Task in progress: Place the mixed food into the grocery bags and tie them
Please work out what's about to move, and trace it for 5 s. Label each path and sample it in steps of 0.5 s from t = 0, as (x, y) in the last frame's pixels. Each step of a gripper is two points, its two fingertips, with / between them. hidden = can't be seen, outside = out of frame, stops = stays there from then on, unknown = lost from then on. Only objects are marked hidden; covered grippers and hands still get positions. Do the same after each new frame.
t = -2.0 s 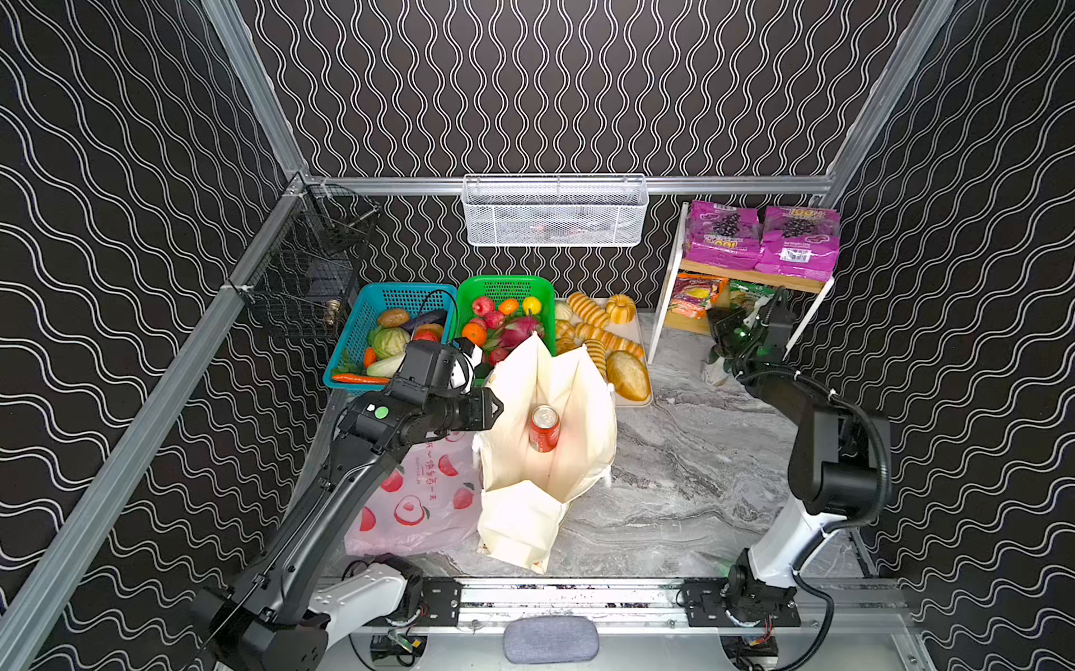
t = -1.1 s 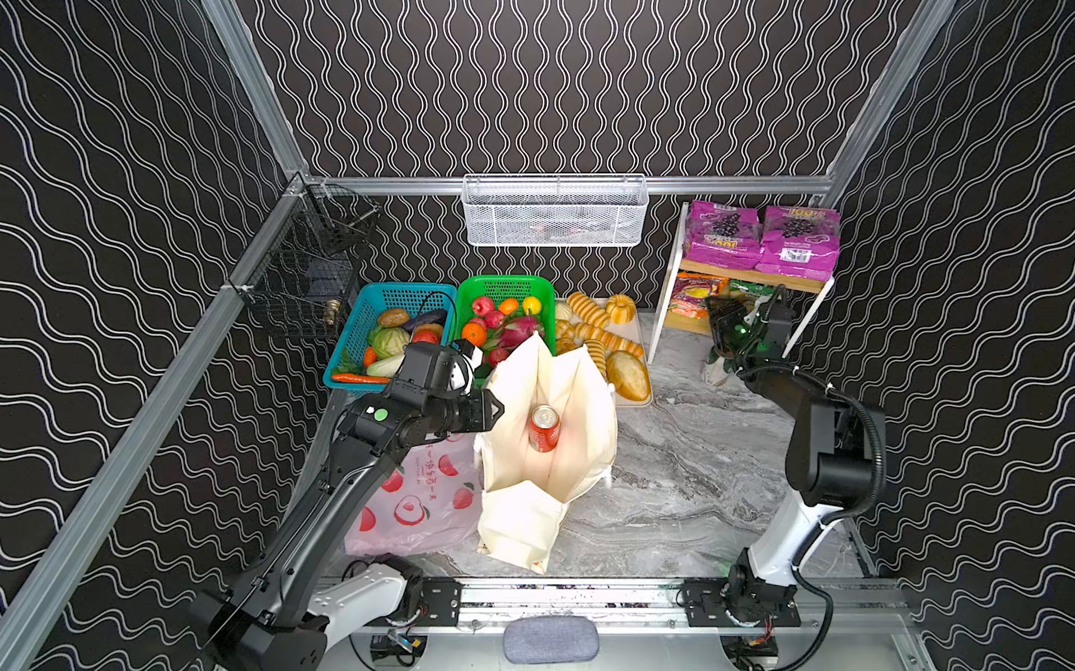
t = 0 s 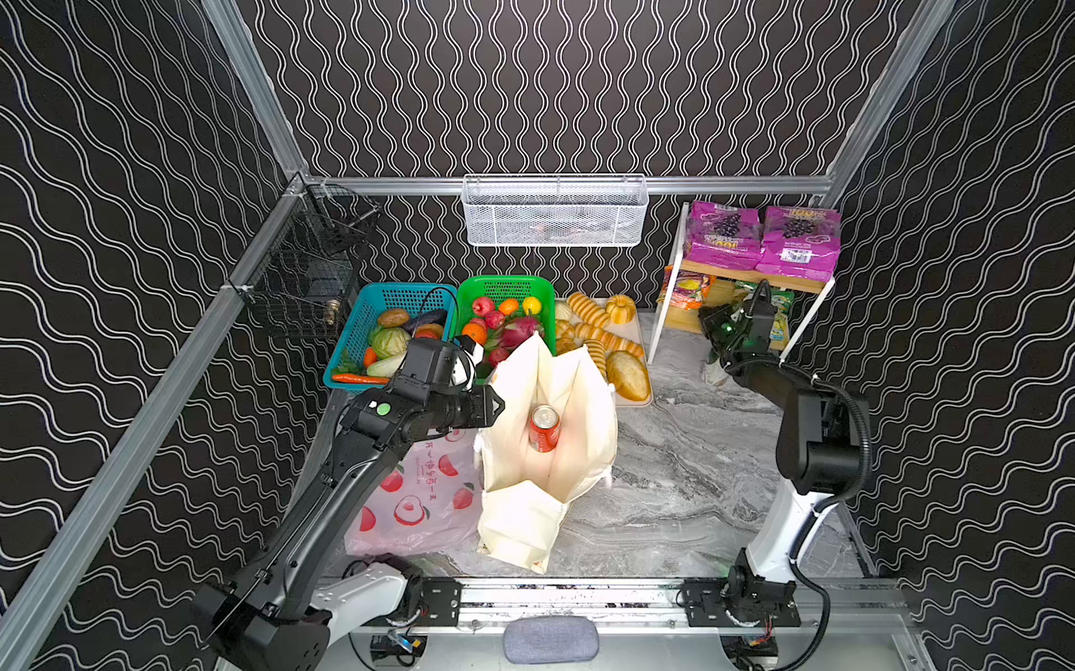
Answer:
orange snack packet: (690, 290) (690, 290) (690, 290) (691, 290) (692, 292) (694, 304) (698, 315) (706, 348) (716, 397) (723, 436) (718, 432)
robot's right gripper: (702, 308)/(702, 308) (703, 304)/(711, 318) (695, 281)/(710, 295) (686, 281)/(704, 291) (694, 292)/(694, 292) (702, 309)/(702, 309) (706, 315)/(706, 315) (707, 304)/(707, 304) (708, 367)/(737, 387) (716, 410)/(750, 435) (720, 424)/(730, 430)

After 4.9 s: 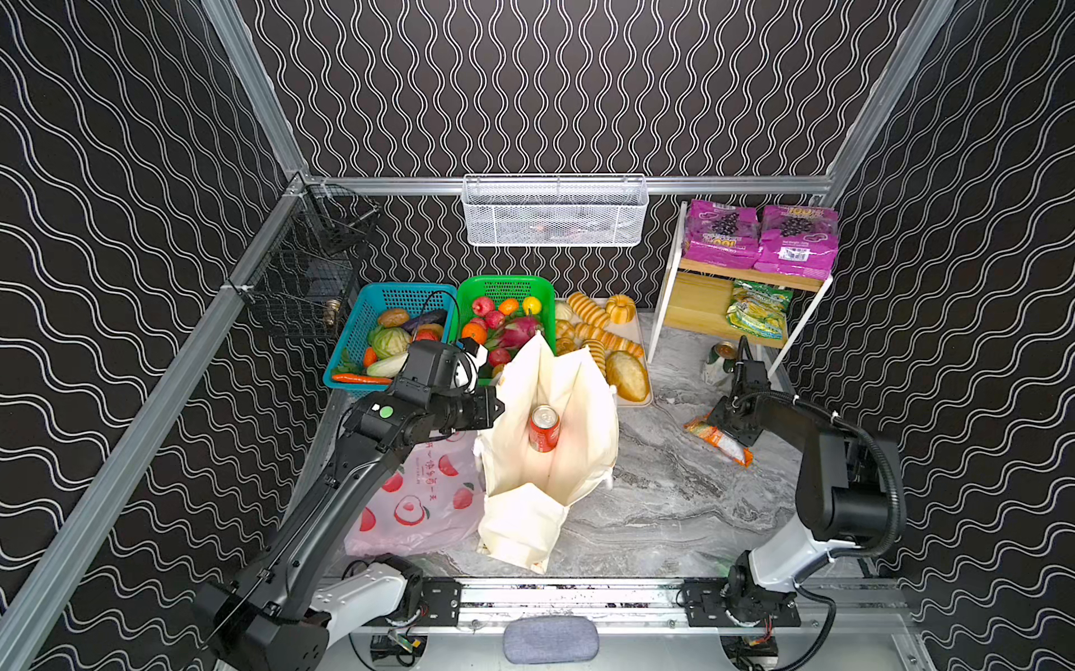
orange snack packet: (721, 436) (705, 414) (590, 388) (540, 449) (522, 485) (521, 485) (519, 486) (514, 486) (507, 485) stops
robot's right gripper: (716, 422)/(735, 434) (703, 405)/(706, 407) (590, 373)/(593, 371) (529, 442)/(532, 437) (567, 394)/(595, 369) (712, 294)/(749, 303) (754, 256)/(783, 276) (774, 225)/(796, 251) (796, 240)/(817, 268) (816, 240)/(847, 267) (802, 232)/(829, 252)

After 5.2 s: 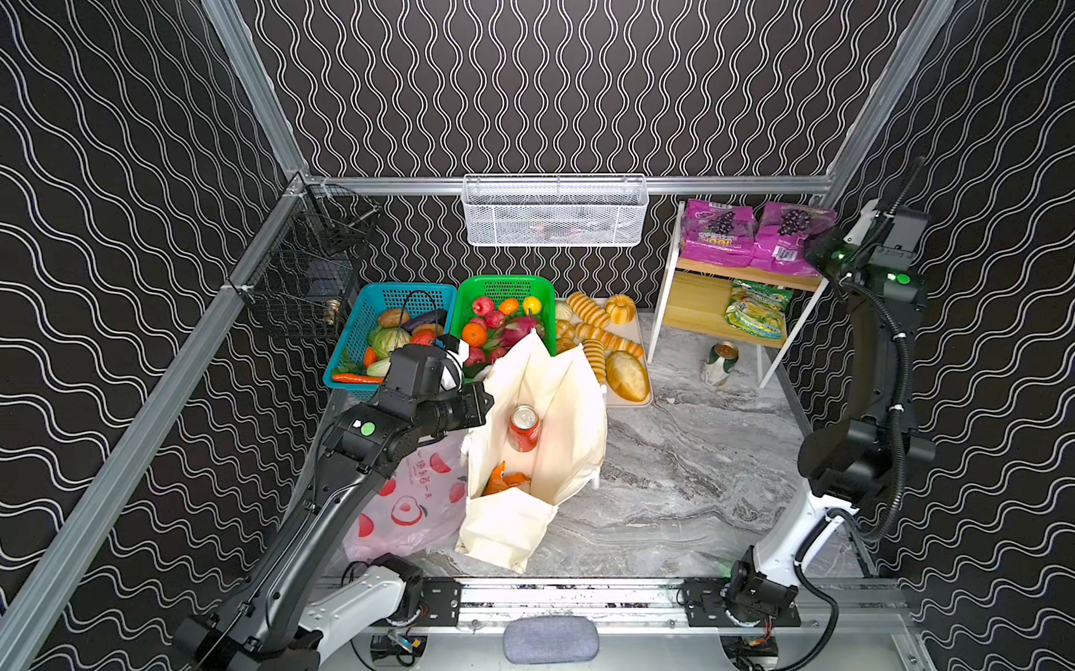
orange snack packet: (506, 483) (505, 484) (504, 485) (506, 483) hidden hidden hidden hidden (653, 475) hidden hidden
purple snack packet: (793, 238) (814, 234) (728, 266) (580, 393) (519, 440) (524, 454) (529, 468) (574, 456) (677, 450) (743, 465) (791, 461)
cream tote bag: (531, 450) (531, 450) (531, 450) (531, 450) (527, 451) (532, 452) (536, 453) (568, 436) (689, 429) (766, 445) (811, 441)
red soda can: (524, 428) (524, 428) (524, 428) (524, 428) hidden hidden (522, 426) (569, 416) (672, 409) (741, 429) hidden
robot's left gripper: (492, 399)/(492, 399) (490, 401)/(490, 401) (489, 402)/(489, 402) (488, 399)/(489, 399) (486, 398)/(487, 398) (485, 396)/(486, 396) (487, 395)/(488, 395) (522, 394)/(523, 394) (642, 408)/(642, 408) (730, 429)/(731, 429) (782, 429)/(783, 429)
robot's right gripper: (805, 240)/(817, 248) (837, 232)/(837, 232) (777, 235)/(777, 235) (600, 368)/(600, 368) (516, 421)/(516, 421) (523, 416)/(558, 405) (602, 441)/(633, 449) (636, 391)/(636, 391) (756, 370)/(756, 370) (844, 389)/(844, 389) (873, 373)/(873, 373)

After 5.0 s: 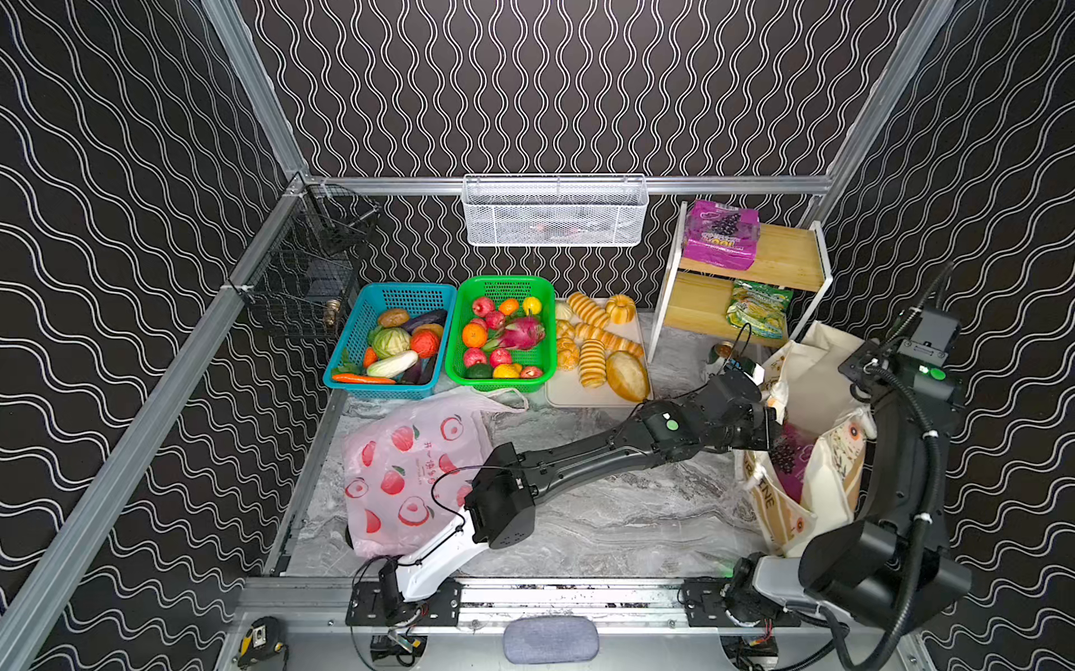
purple snack packet: (791, 461) (832, 460) hidden (843, 460) stops
cream tote bag: (811, 441) (830, 443) stops
pink plastic bag: (423, 475) (423, 475) (423, 475) (423, 475) (425, 476) (428, 476) (441, 478) (453, 479) (458, 479) (463, 478) (502, 468)
robot's left gripper: (782, 429)/(783, 429) (766, 417)/(797, 417) (697, 393)/(735, 406) (479, 429)/(512, 427) (467, 463)/(490, 459) (467, 472)/(483, 470) (472, 457)/(473, 457) (483, 451)/(483, 451) (483, 452)/(483, 452) (483, 449)/(483, 449) (495, 436)/(502, 436)
robot's right gripper: (873, 373)/(873, 373) (886, 314)/(940, 343) (775, 302)/(806, 315) (583, 382)/(609, 377) (530, 422)/(554, 418) (524, 426)/(549, 423) (522, 433)/(546, 432) (510, 431)/(530, 433) (513, 446)/(527, 450) (516, 459)/(516, 459) (551, 428)/(551, 428)

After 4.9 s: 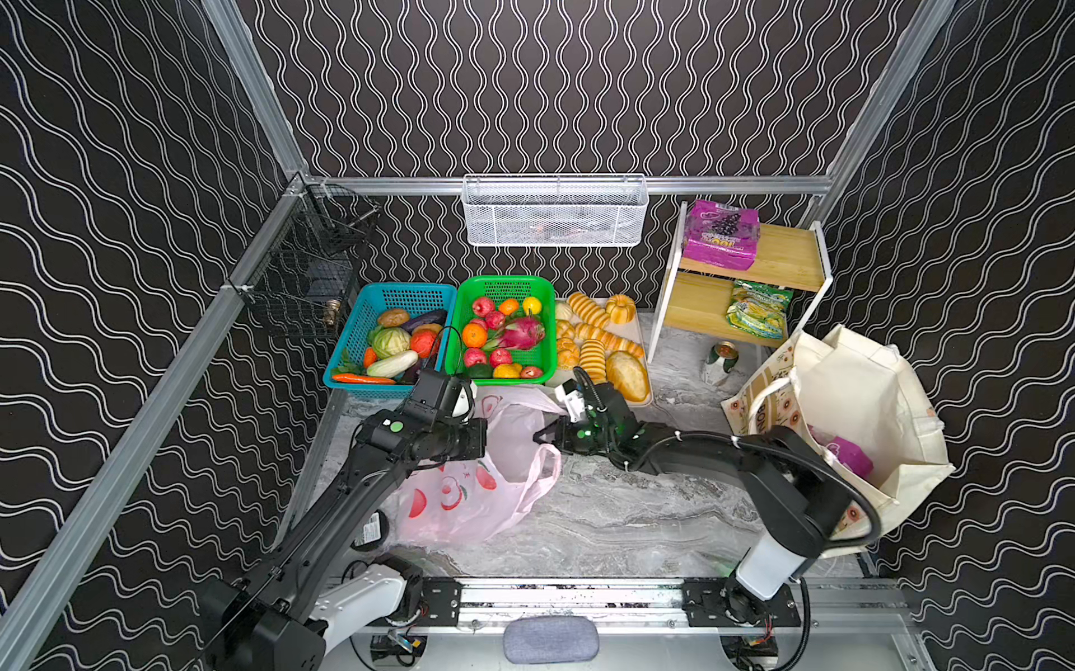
pink plastic bag: (477, 470) (573, 462) (669, 453) (631, 452) (624, 452) (617, 443) (609, 415) (619, 411) (624, 409) (618, 415) (623, 429)
robot's left gripper: (485, 443)/(485, 443) (515, 404)/(537, 402) (510, 398)/(533, 394) (508, 418)/(532, 413) (569, 434)/(589, 434) (580, 423)/(581, 423) (542, 424)/(543, 424) (534, 411)/(561, 403) (556, 397)/(591, 405) (562, 380)/(575, 381) (560, 392)/(579, 388)
robot's right gripper: (533, 437)/(533, 437) (638, 388)/(638, 388) (632, 409)/(632, 409) (589, 412)/(589, 412) (581, 406)/(581, 406) (586, 402)/(586, 402) (657, 397)/(657, 397) (643, 384)/(643, 384) (631, 375)/(631, 375) (630, 388)/(630, 388) (653, 404)/(653, 404)

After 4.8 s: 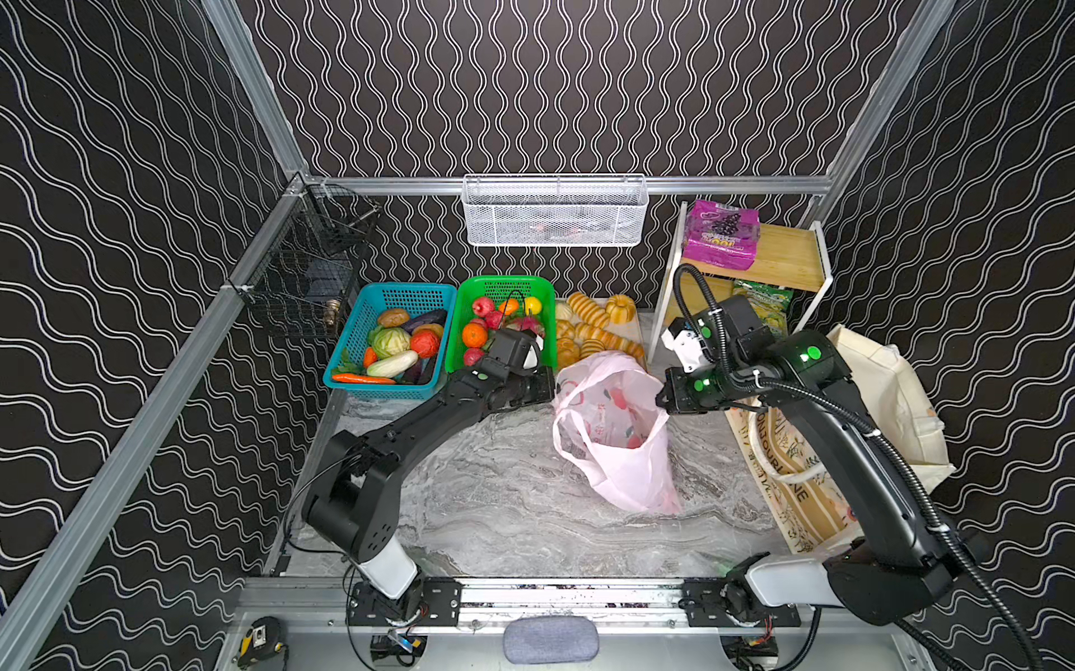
red apple: hidden hidden hidden hidden hidden hidden (542, 370) (595, 377) (610, 382) (611, 378) hidden
robot's left gripper: (556, 388)/(560, 387) (524, 403)/(560, 399) (480, 359)/(513, 357) (486, 354)/(515, 357) (491, 359)/(507, 361) (493, 341)/(512, 342) (567, 385)/(585, 393) (589, 375)/(609, 382) (588, 372)/(627, 389) (604, 375)/(619, 382) (597, 375)/(636, 391)
robot's right gripper: (657, 402)/(657, 402) (632, 394)/(632, 394) (625, 387)/(625, 387) (626, 388)/(626, 388) (626, 389)/(626, 389) (626, 388)/(626, 388) (620, 380)/(620, 380) (625, 378)/(625, 378) (633, 379)/(633, 379) stops

